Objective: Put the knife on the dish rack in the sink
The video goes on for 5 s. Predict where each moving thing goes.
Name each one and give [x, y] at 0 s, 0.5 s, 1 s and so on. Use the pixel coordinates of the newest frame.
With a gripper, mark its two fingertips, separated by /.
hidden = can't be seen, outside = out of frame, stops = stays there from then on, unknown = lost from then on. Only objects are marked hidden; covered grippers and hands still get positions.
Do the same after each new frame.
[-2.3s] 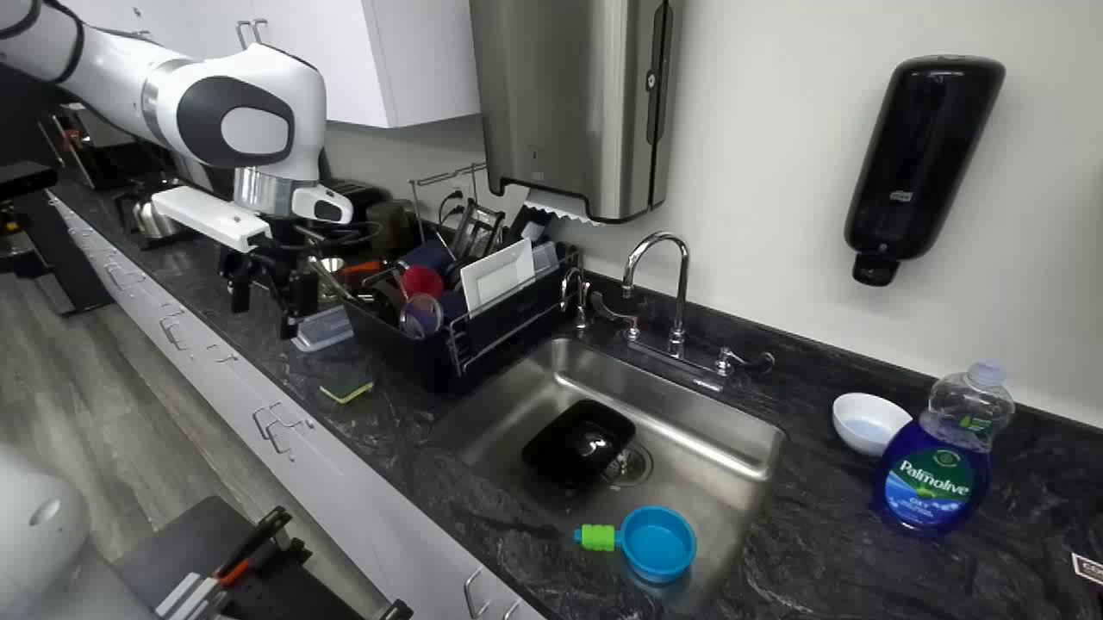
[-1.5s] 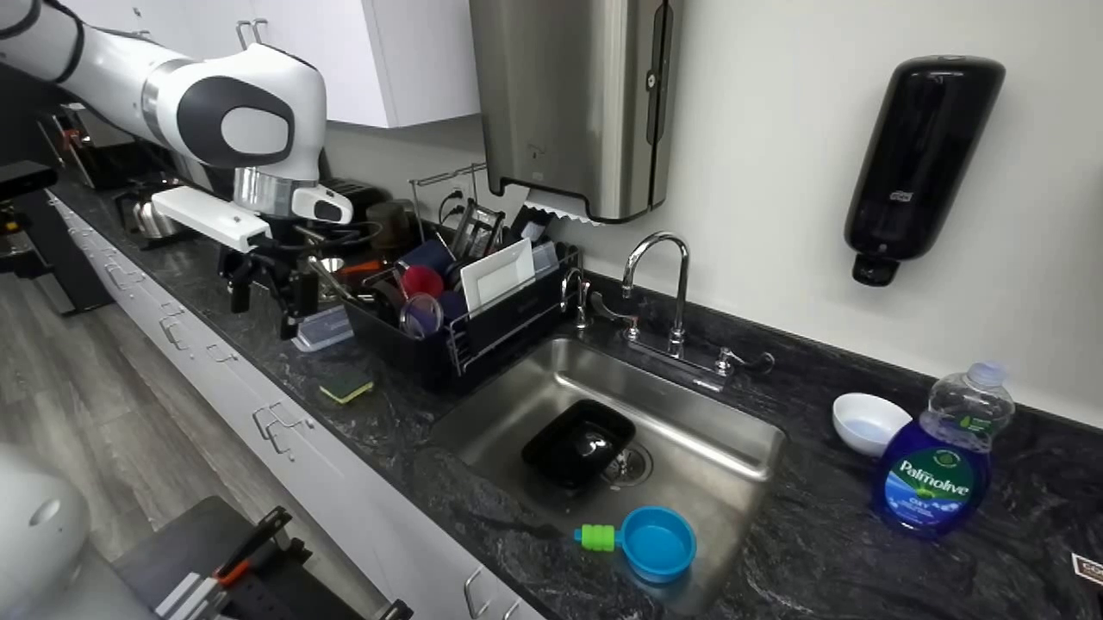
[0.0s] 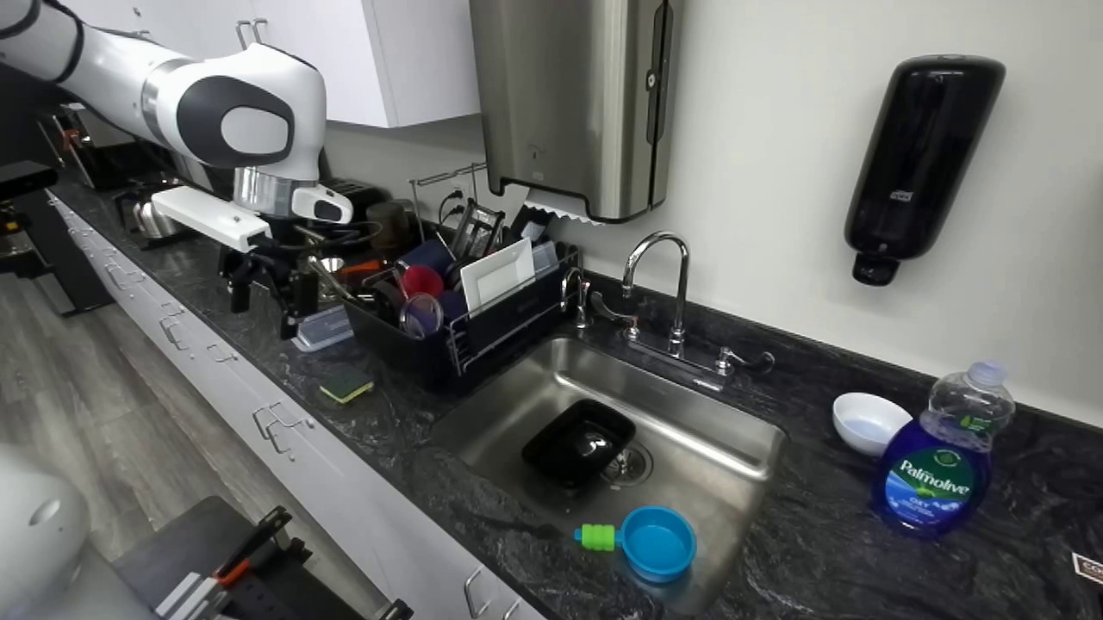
gripper: [293, 335]/[247, 312] [293, 335]/[247, 312] [293, 335]/[246, 312] [299, 329]/[245, 312] [315, 321]/[255, 312] [327, 304]/[266, 301] [342, 280]/[285, 284] [346, 270]/[294, 277] [344, 271]/[293, 279] [335, 270]/[286, 281] [337, 260]/[298, 277]

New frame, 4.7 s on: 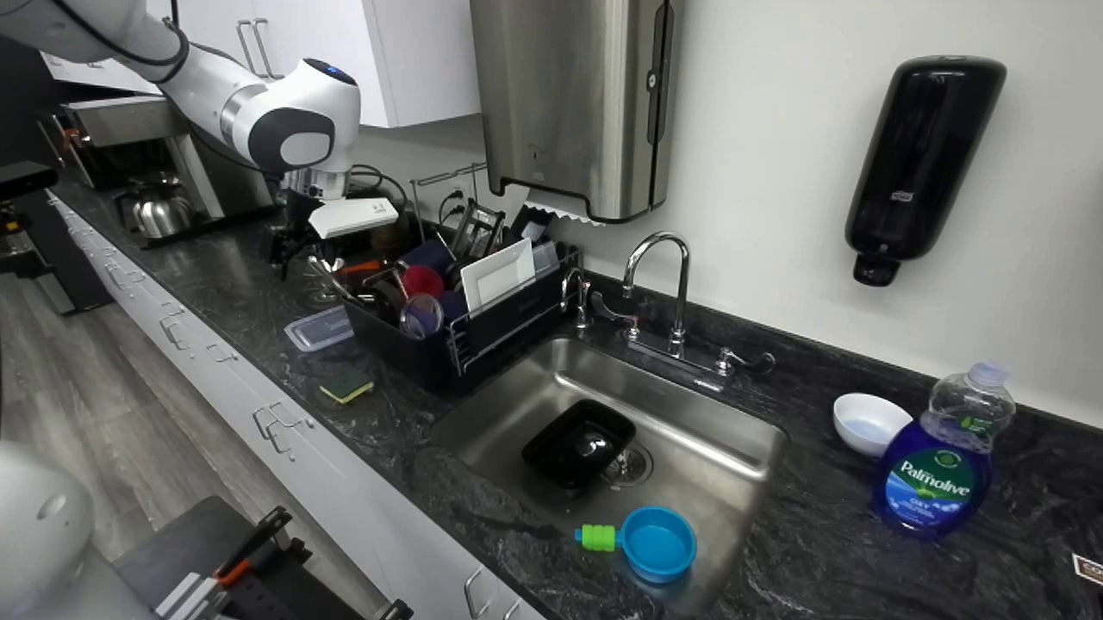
silver knife: [352, 296] [352, 296] [352, 296] [352, 296] [352, 296] [352, 296] [353, 298] [353, 291] [353, 282] [353, 273] [350, 262]
gripper: [331, 263]/[287, 277] [345, 260]/[310, 279] [346, 256]/[313, 277] [348, 261]/[319, 283] [347, 264]/[319, 285] [344, 266]/[317, 285] [337, 276]/[324, 286] [329, 283]/[325, 285] [327, 274]/[323, 276] [318, 248]/[314, 250] [315, 230]/[310, 233]

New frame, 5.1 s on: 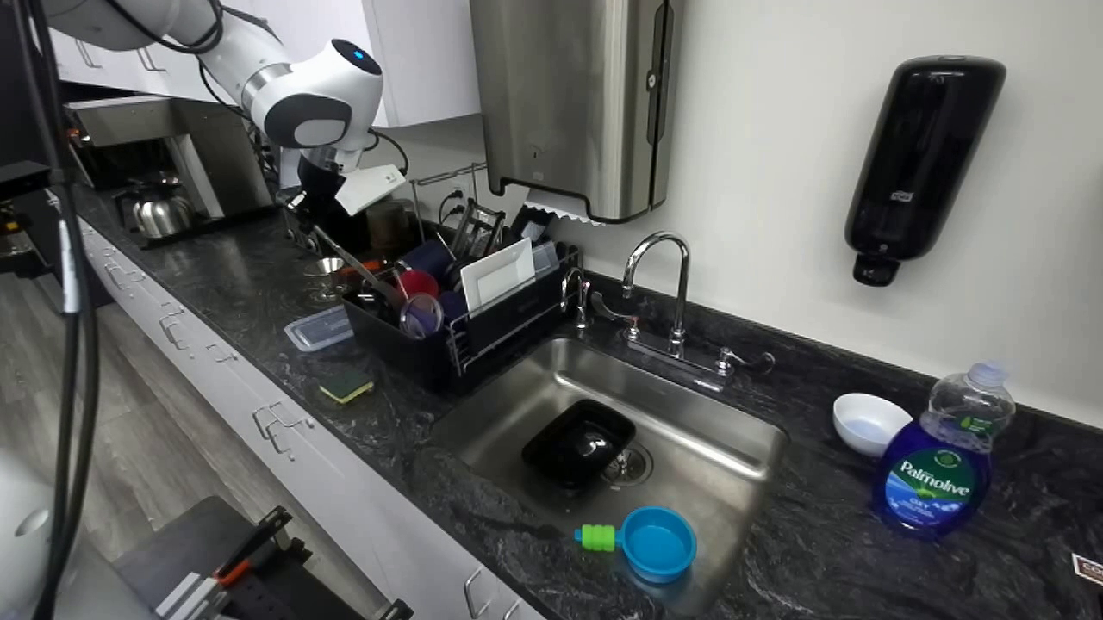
silver knife: [350, 260] [335, 243] [315, 220] [310, 217] [326, 217] [364, 228] [393, 249] [417, 273] [441, 294] [463, 310] [467, 326]
gripper: [313, 228]/[309, 231] [300, 210]/[296, 212] [282, 186]/[277, 189] [276, 183]/[271, 185] [296, 184]/[291, 186] [341, 197]/[335, 199] [373, 215]/[366, 217] [395, 237]/[388, 239] [427, 258]/[421, 260] [464, 268]/[457, 269] [474, 285]/[467, 285]

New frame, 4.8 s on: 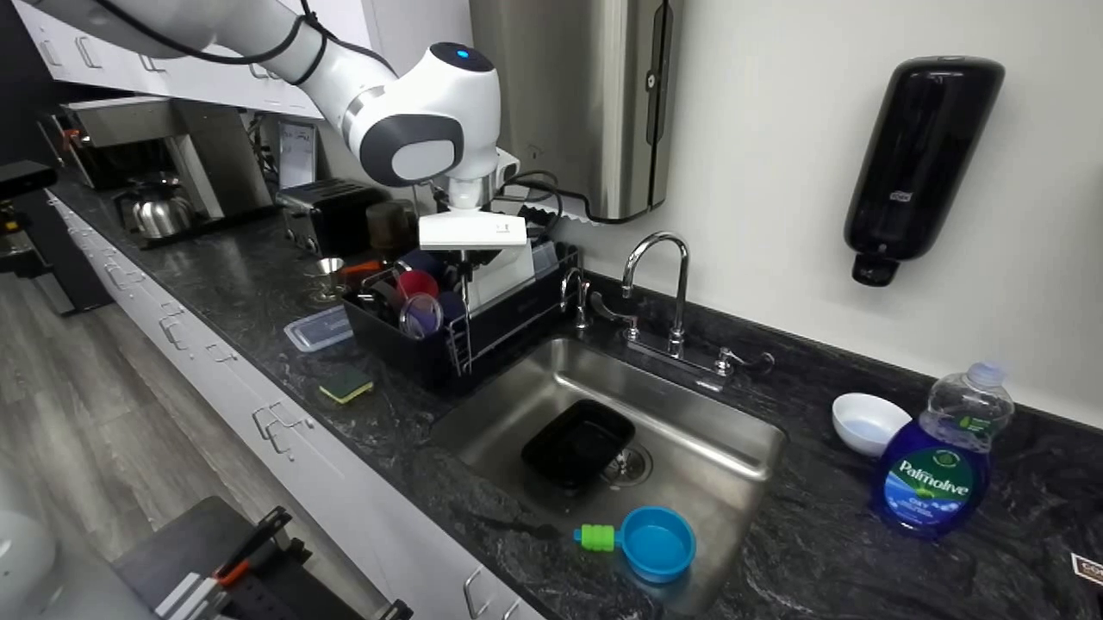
silver knife: [467, 322] [466, 332] [453, 331] [456, 332] [458, 334] [480, 345] [506, 357] [529, 369] [520, 392] [512, 411] [520, 412]
gripper: [471, 278]/[464, 278] [482, 292]/[476, 291] [468, 292]/[462, 292] [467, 292]/[461, 292] [471, 292]/[464, 292] [526, 306]/[520, 305] [554, 323]/[549, 321] [561, 336]/[556, 334] [555, 356]/[550, 354] [544, 378]/[539, 376] [551, 378]/[546, 376]

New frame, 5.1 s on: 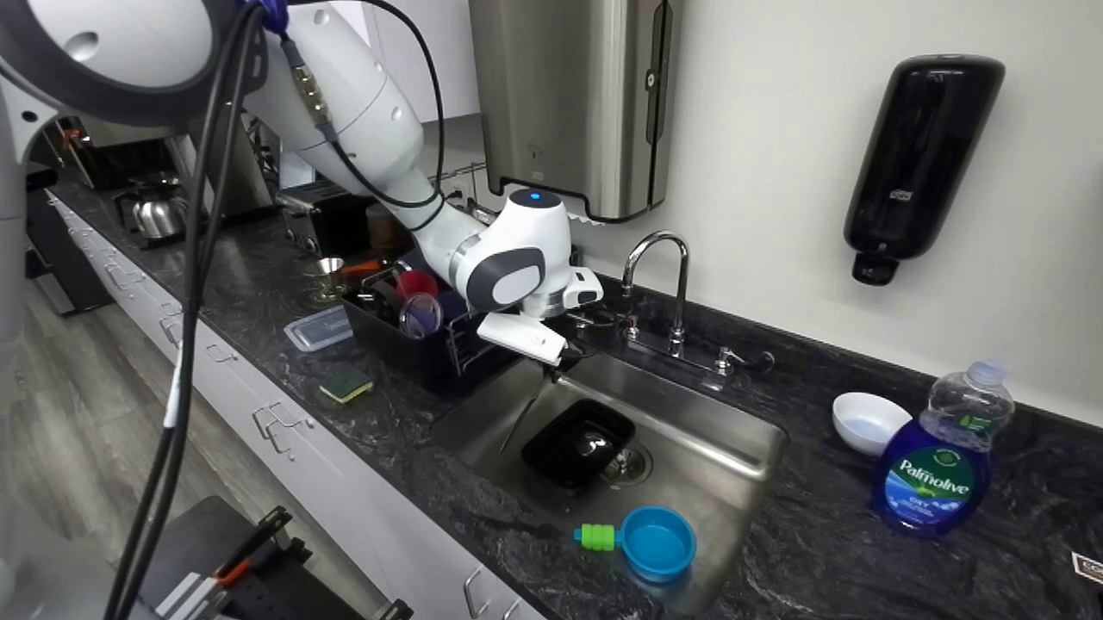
silver knife: [524, 412] [540, 413] [547, 433] [554, 438] [558, 439] [562, 441] [570, 436] [576, 434] [579, 434] [577, 443] [577, 444]
black plastic container: [577, 443] [577, 443] [577, 443] [577, 443] [577, 443] [577, 443] [583, 435] [589, 430] [593, 425] [586, 432] [586, 432]
gripper: [556, 379]/[551, 377] [568, 381]/[563, 379] [576, 396]/[571, 395] [579, 400]/[573, 399] [578, 408]/[573, 407] [580, 404]/[574, 403] [586, 400]/[581, 400] [592, 401]/[587, 401] [595, 401]/[589, 401] [605, 401]/[579, 399] [613, 390]/[572, 387]

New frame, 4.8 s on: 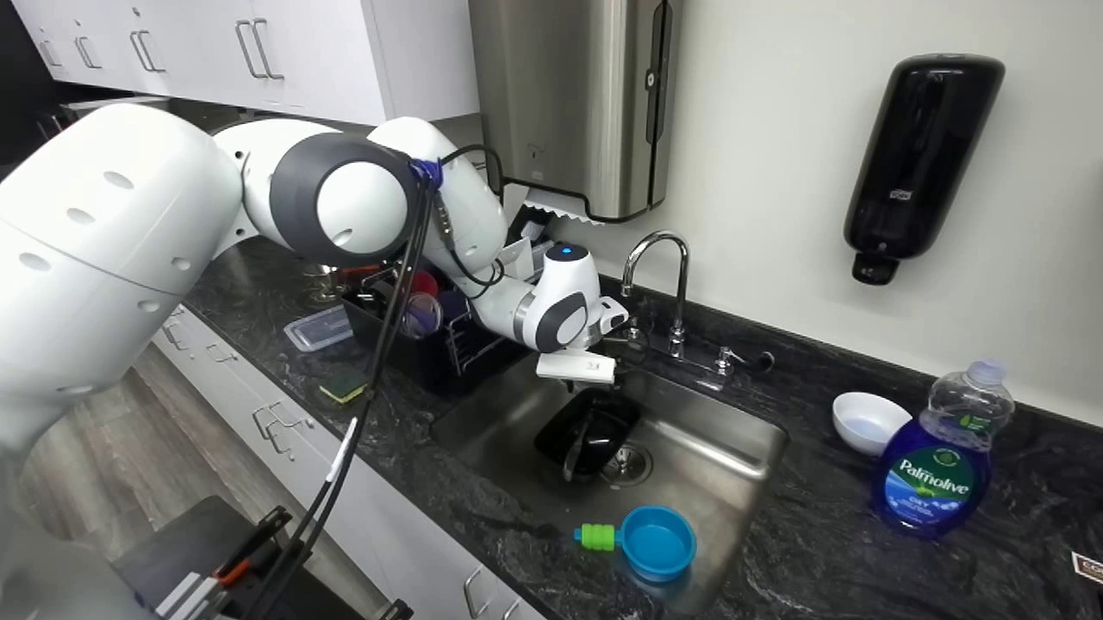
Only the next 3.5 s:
gripper: [613, 393]/[574, 390] [609, 396]/[567, 392] [592, 399]/[547, 393] [568, 393]/[521, 387] [551, 381]/[501, 375] [531, 356]/[480, 349] [522, 344]/[471, 336] [522, 344]/[471, 336]

